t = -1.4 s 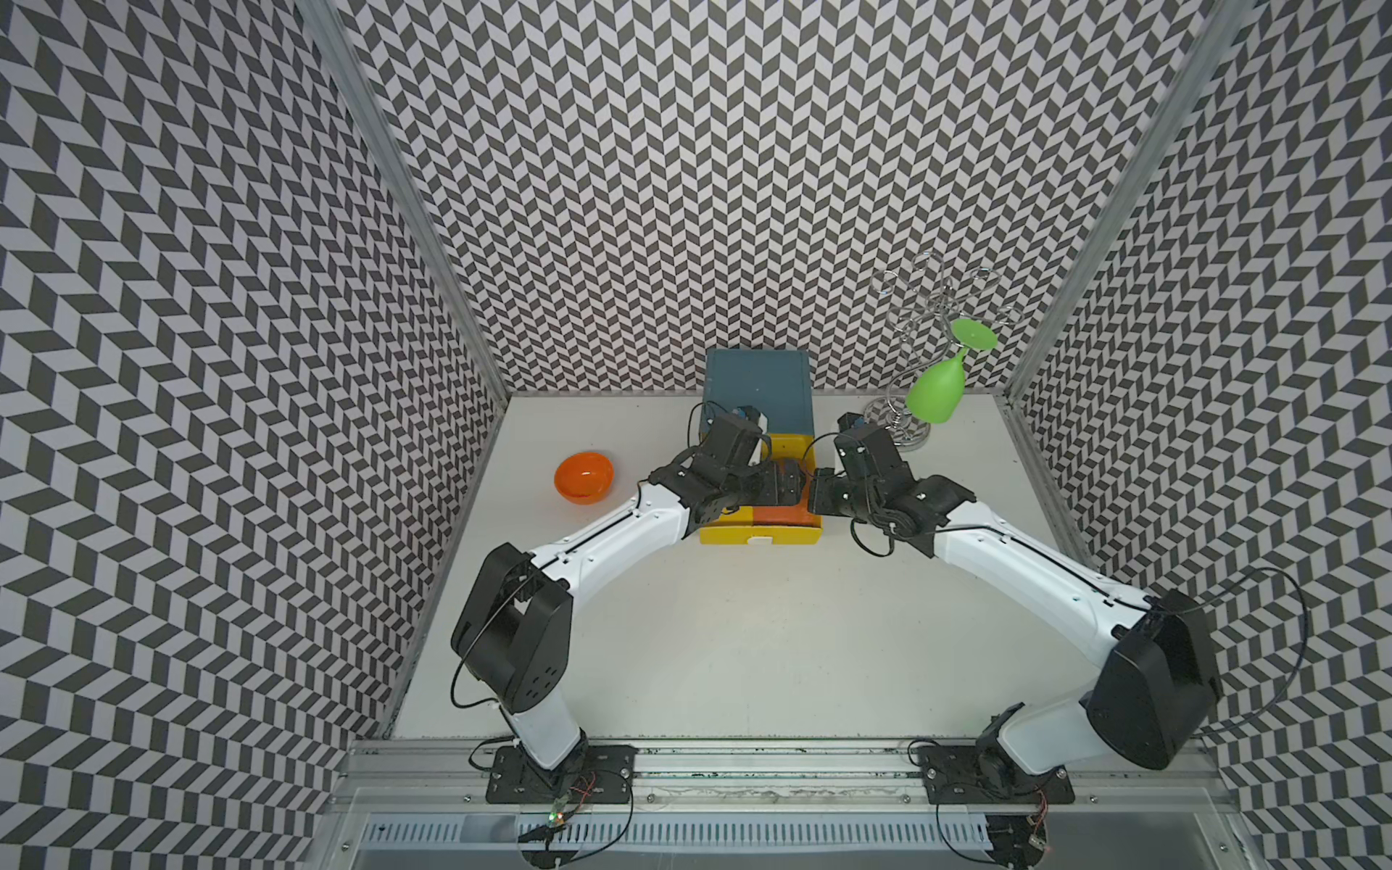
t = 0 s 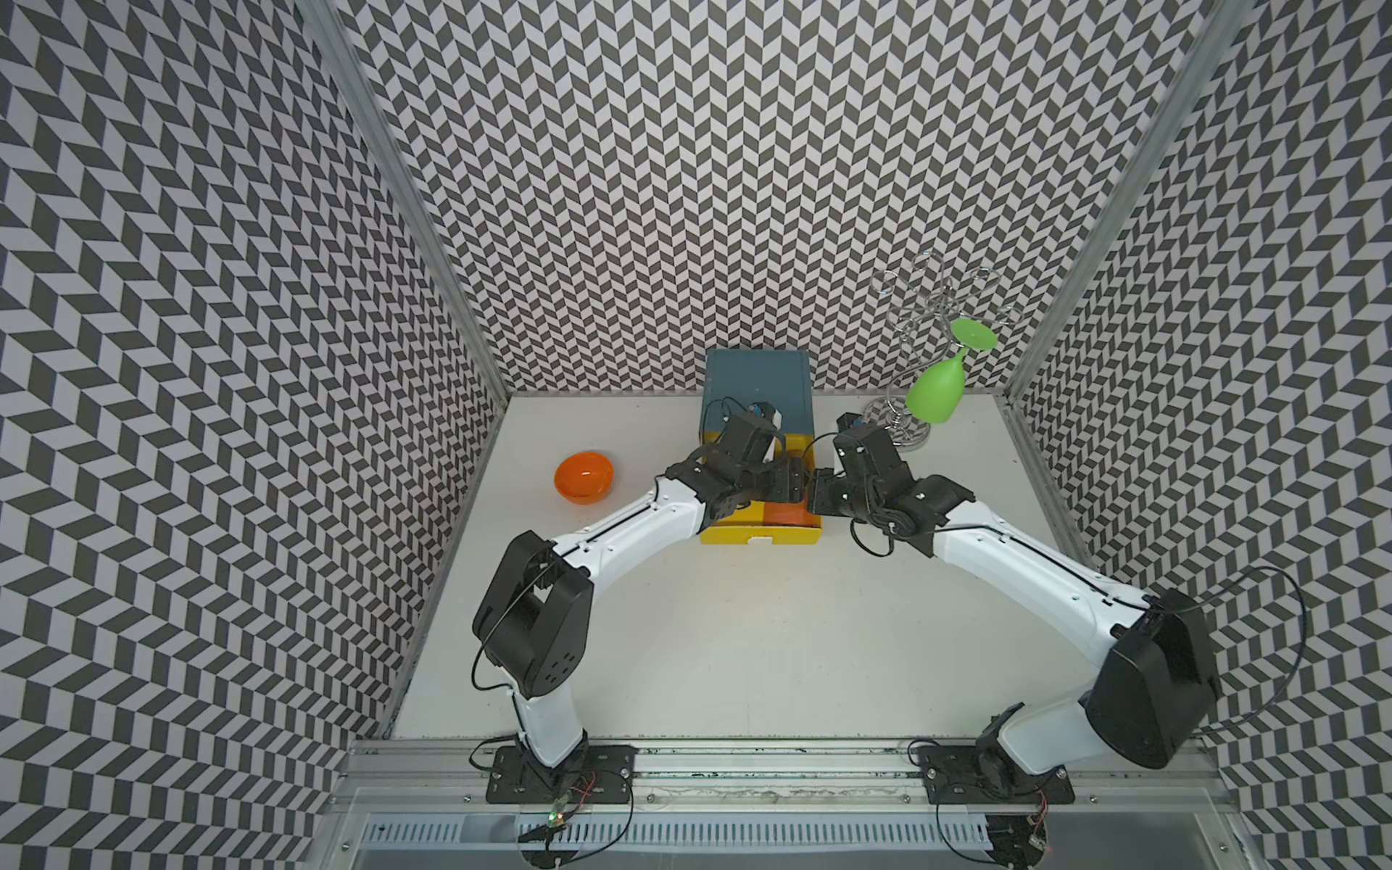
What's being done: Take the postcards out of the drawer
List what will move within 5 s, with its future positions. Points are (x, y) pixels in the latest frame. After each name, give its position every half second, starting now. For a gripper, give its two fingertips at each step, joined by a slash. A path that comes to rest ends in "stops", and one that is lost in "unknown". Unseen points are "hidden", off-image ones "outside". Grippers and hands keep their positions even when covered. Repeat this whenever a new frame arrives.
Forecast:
robot's left gripper: (769, 475)/(807, 478) (773, 478)/(799, 480) (767, 478)/(790, 479) (760, 478)/(782, 479) (760, 482)/(778, 481) (756, 482)/(792, 481) (762, 478)/(801, 479) (774, 474)/(797, 475) (777, 475)/(787, 475) (769, 477)/(779, 476) (762, 469)/(771, 469)
robot's right gripper: (809, 487)/(813, 487) (809, 487)/(812, 488) (789, 488)/(811, 490) (796, 472)/(819, 475) (811, 458)/(834, 461) (808, 466)/(830, 469) (806, 490)/(817, 491) (808, 491)/(816, 492) (807, 490)/(815, 491) (805, 487)/(815, 488) (805, 452)/(824, 455)

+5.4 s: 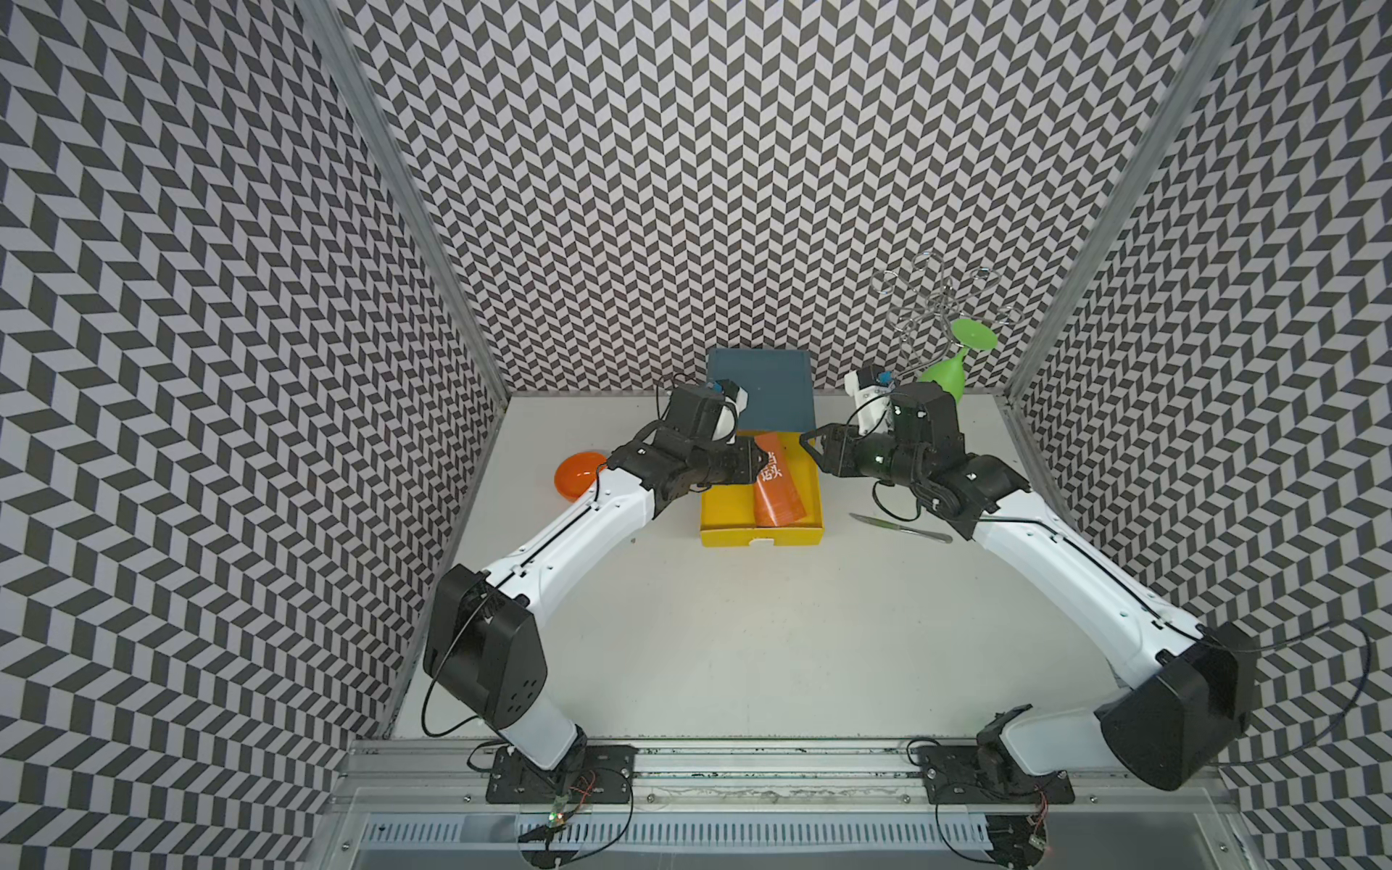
orange postcard: (776, 478) (776, 465) (787, 465) (801, 463) (802, 465) (798, 471) (784, 465) (774, 464) (774, 465) (780, 460) (783, 457)
robot's left gripper: (758, 459)/(766, 458) (759, 442)/(767, 442) (756, 447)/(779, 447) (725, 448)/(757, 450) (752, 439)/(767, 459) (773, 444)/(783, 465) (766, 438)/(770, 440) (771, 422)/(772, 422) (760, 429)/(762, 429) (752, 430)/(756, 430) (742, 432)/(758, 433)
robot's right gripper: (802, 438)/(823, 439) (789, 459)/(809, 454) (787, 472)/(789, 471) (804, 465)/(805, 465) (810, 472)/(809, 471) (807, 478)/(806, 477) (798, 469)/(798, 469) (780, 463)/(781, 462) (785, 462)/(786, 462) stops

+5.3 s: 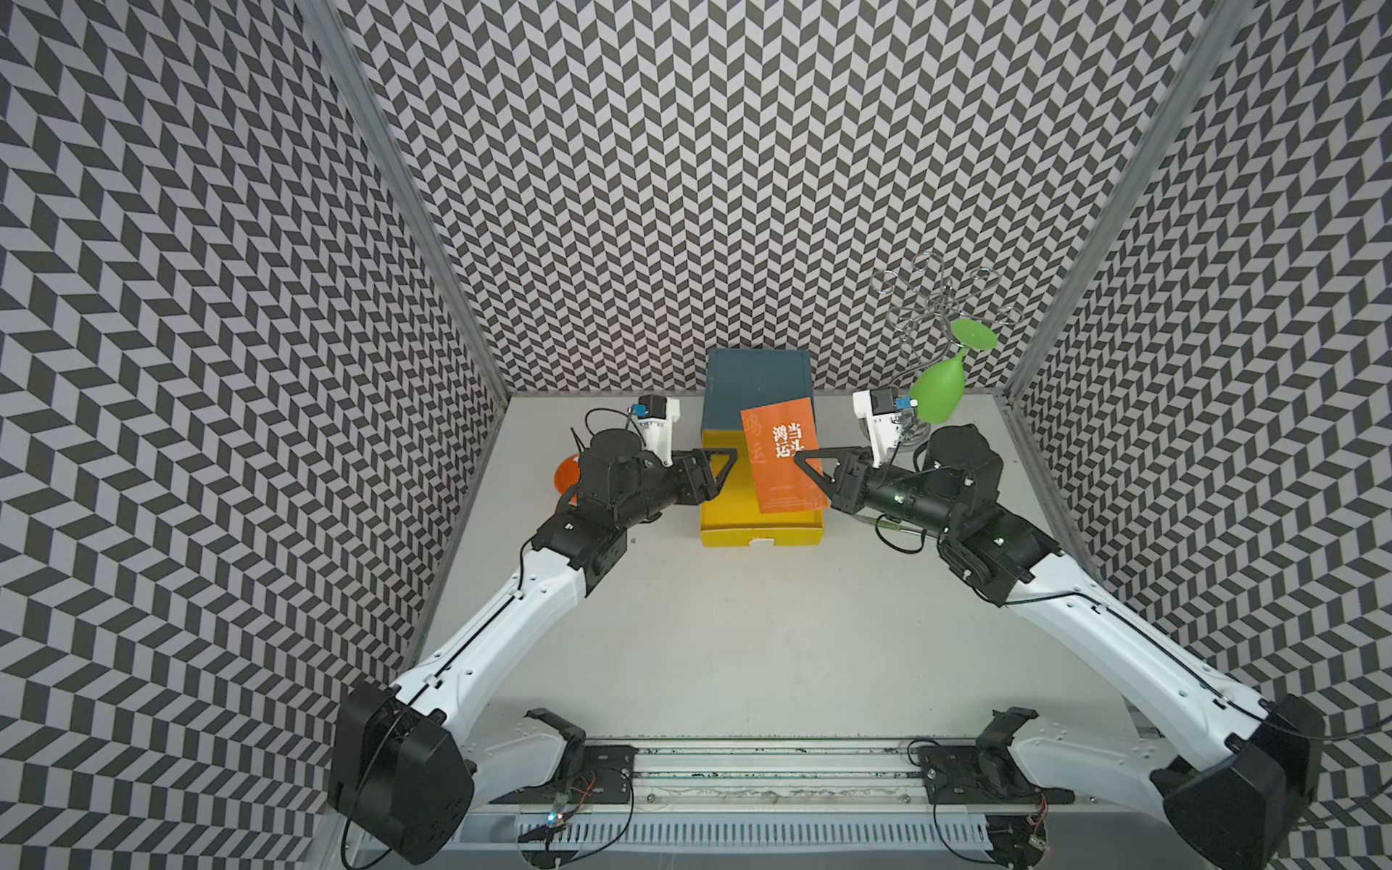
orange postcard: (783, 457) (781, 461) (776, 465) (775, 470) (773, 475) (710, 469) (655, 507) (686, 609) (693, 624) stops
robot's left gripper: (708, 455)/(736, 454) (724, 466)/(746, 474) (746, 467)/(752, 470) (754, 464)/(757, 465) (758, 464)/(759, 464) (698, 444)/(699, 444) (634, 508)/(635, 508) (676, 603)/(676, 602) (671, 619)/(680, 617) (654, 613)/(676, 608) (629, 442)/(667, 436)
robot's right gripper: (795, 457)/(796, 457) (793, 461)/(795, 461) (789, 466)/(790, 466) (789, 472)/(790, 472) (788, 473)/(789, 473) (779, 481)/(798, 479) (846, 438)/(866, 438) (848, 445)/(867, 444) (846, 459)/(863, 458) (847, 462)/(866, 461) (851, 520)/(871, 521)

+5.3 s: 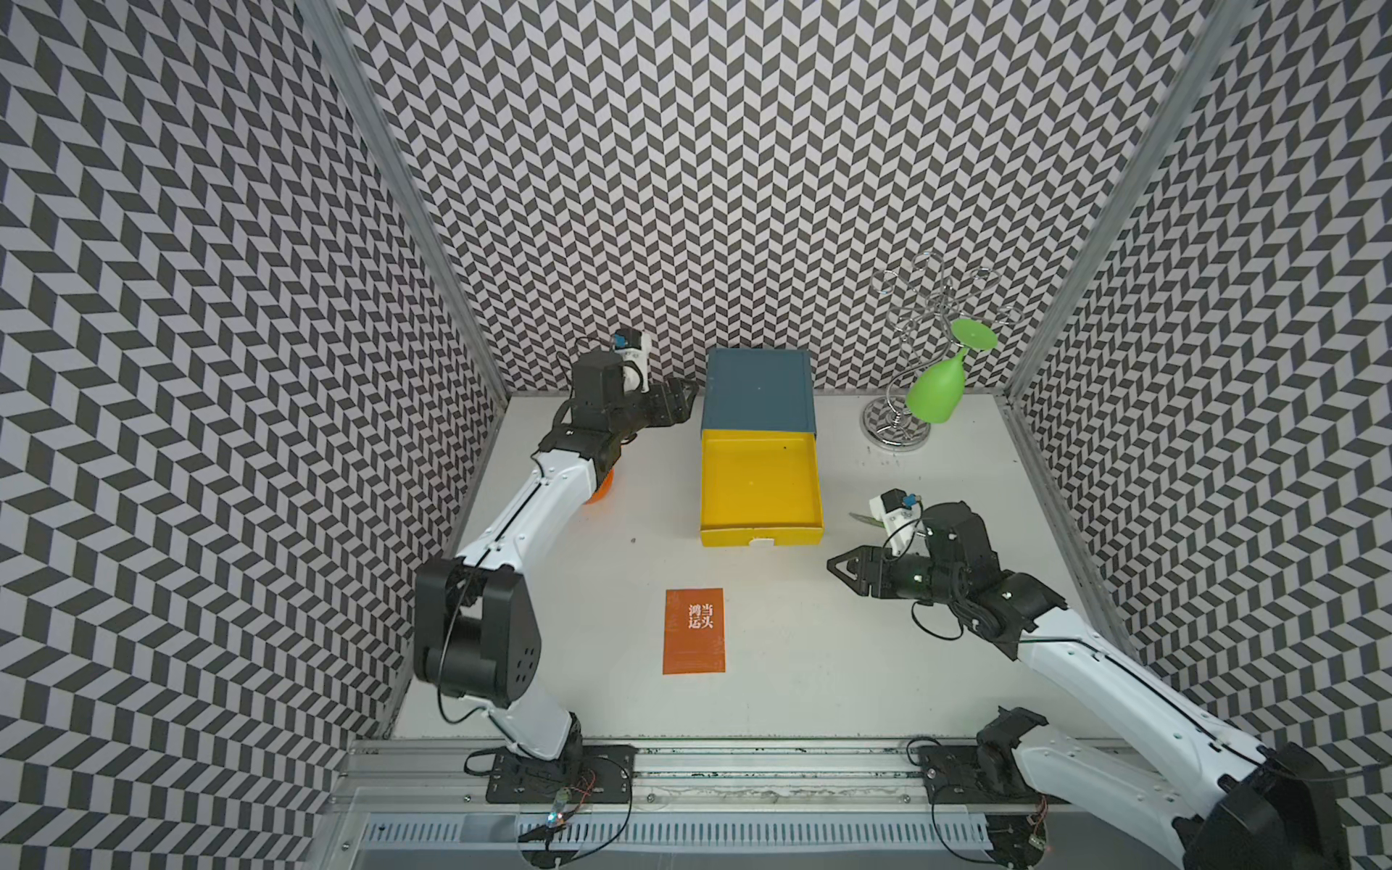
yellow drawer: (761, 487) (761, 487) (761, 487) (768, 483) (769, 466) (766, 448) (761, 418) stops
robot's left gripper: (661, 389)/(696, 386) (685, 394)/(718, 393) (690, 397)/(722, 397) (696, 398)/(728, 399) (697, 398)/(729, 399) (700, 398)/(731, 400) (701, 398)/(732, 401) (702, 400)/(732, 403) (698, 396)/(730, 398) (700, 349)/(734, 359) (731, 375)/(762, 386)
robot's right gripper: (828, 565)/(847, 566) (801, 554)/(818, 558) (799, 542)/(815, 547) (798, 531)/(815, 537) (794, 508)/(812, 515) (783, 483)/(800, 490) (770, 453)/(786, 463) (770, 443)/(783, 456) (774, 464)/(787, 478) (767, 472)/(775, 489) (763, 469)/(767, 488)

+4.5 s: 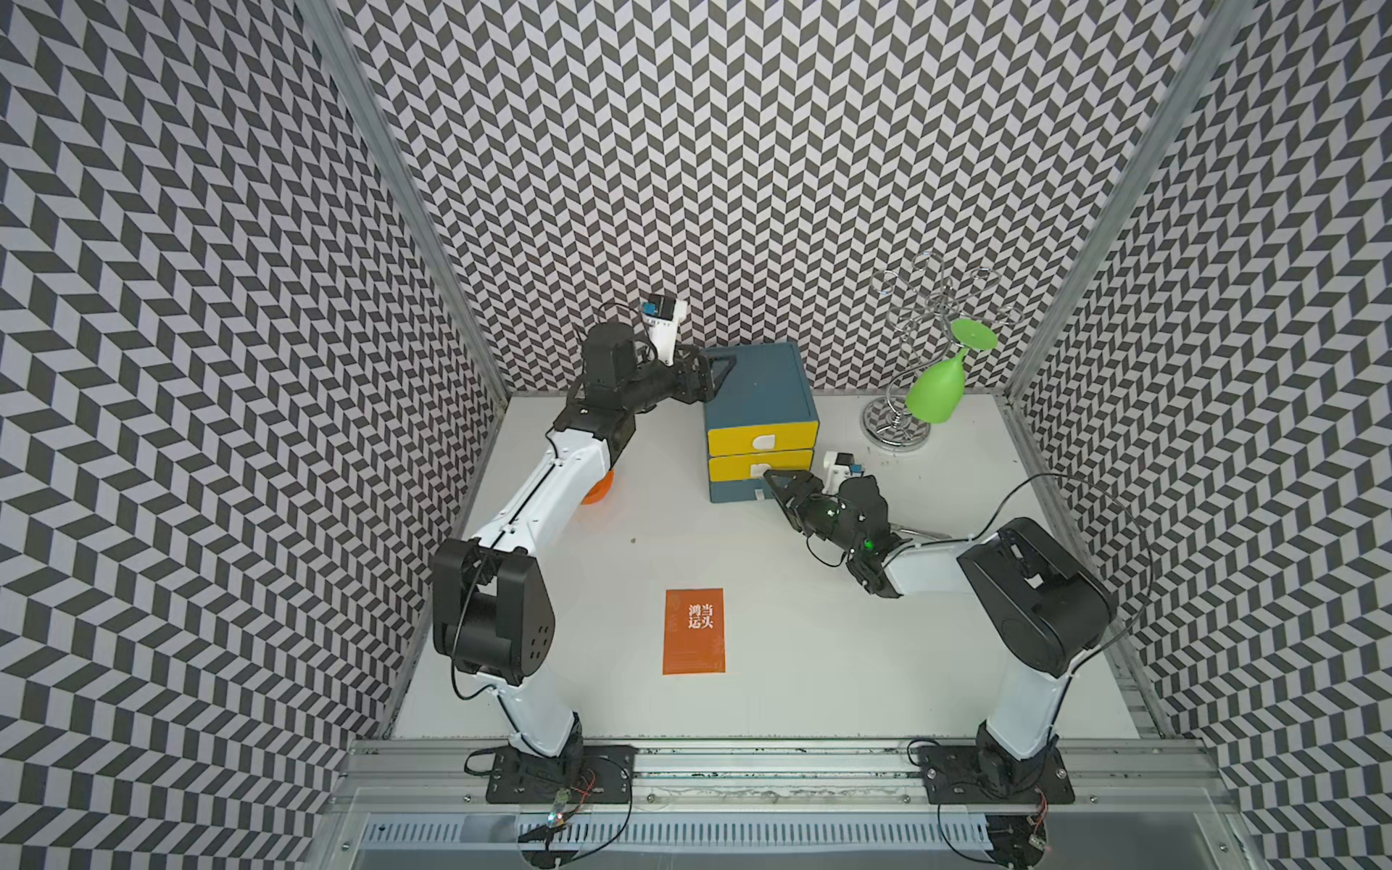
yellow drawer: (759, 437) (759, 437) (759, 437) (759, 437) (759, 442) (768, 470) (771, 488) (771, 498) stops
red postcard: hidden hidden hidden hidden hidden (779, 474) (782, 490) (783, 499) stops
robot's left gripper: (700, 349)/(734, 359) (731, 375)/(762, 386) (734, 376)/(766, 389) (735, 376)/(767, 390) (735, 376)/(767, 390) (736, 372)/(768, 385) (737, 370)/(769, 383) (737, 370)/(769, 384) (734, 370)/(767, 383) (730, 371)/(764, 383) (709, 386)/(750, 395)
robot's right gripper: (767, 472)/(775, 489) (763, 469)/(767, 488) (760, 461)/(762, 480) (759, 458)/(760, 474) (761, 468)/(762, 479) (771, 502)/(773, 514) (774, 525)/(776, 536) (771, 536)/(773, 547) (774, 542)/(776, 553) (774, 550)/(778, 566) (780, 554)/(788, 570)

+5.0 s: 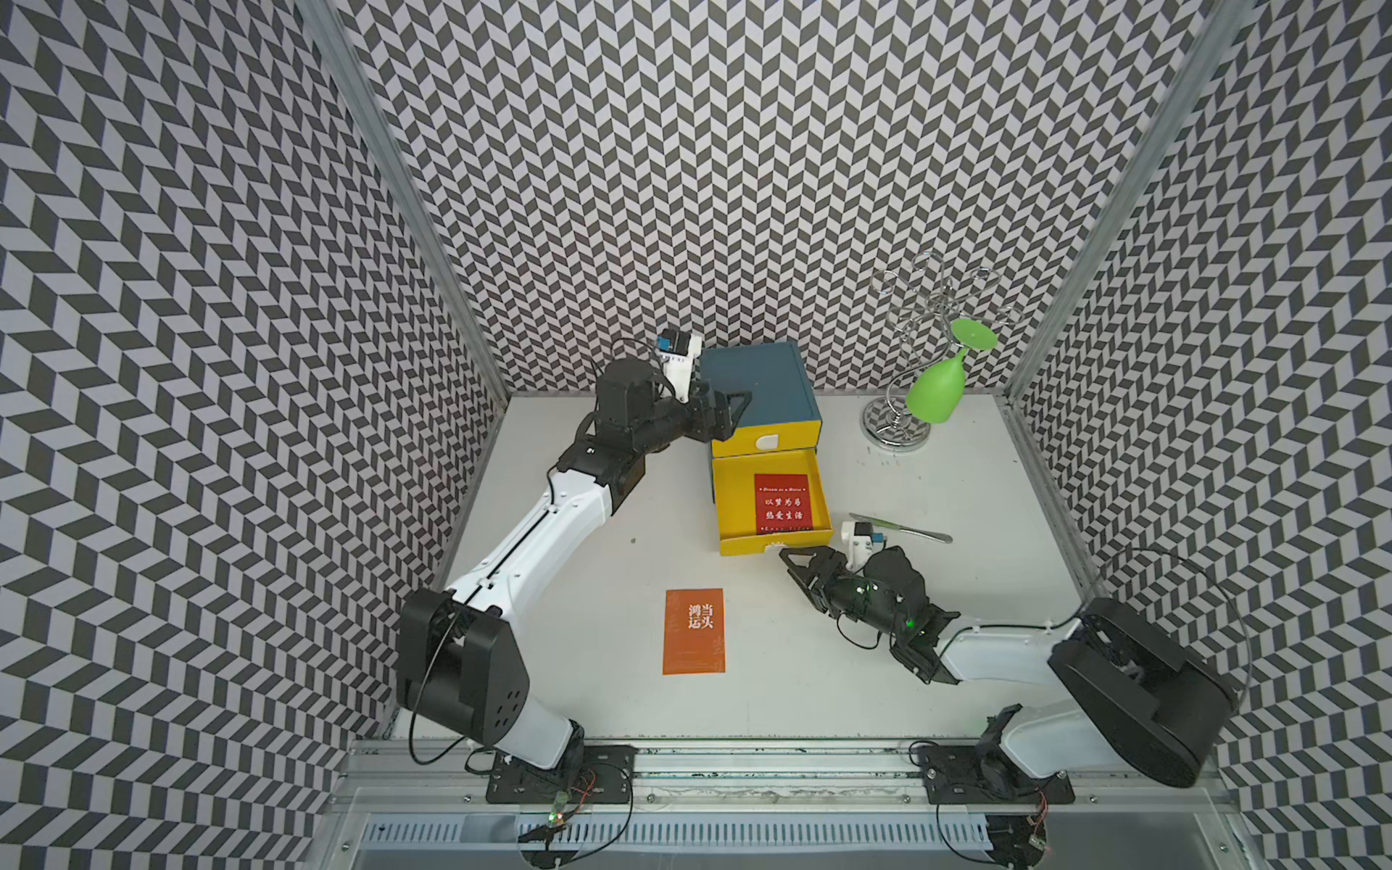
robot's left gripper: (709, 386)/(750, 395) (733, 483)/(776, 484) (750, 512)/(795, 510) (748, 515)/(795, 513) (760, 512)/(806, 509) (764, 506)/(809, 502) (750, 509)/(797, 507) (764, 510)/(809, 508) (762, 505)/(806, 500) (752, 504)/(799, 500) (763, 506)/(807, 500)
robot's right gripper: (780, 554)/(788, 570) (799, 509)/(819, 517) (821, 486)/(842, 488) (812, 506)/(826, 506) stops

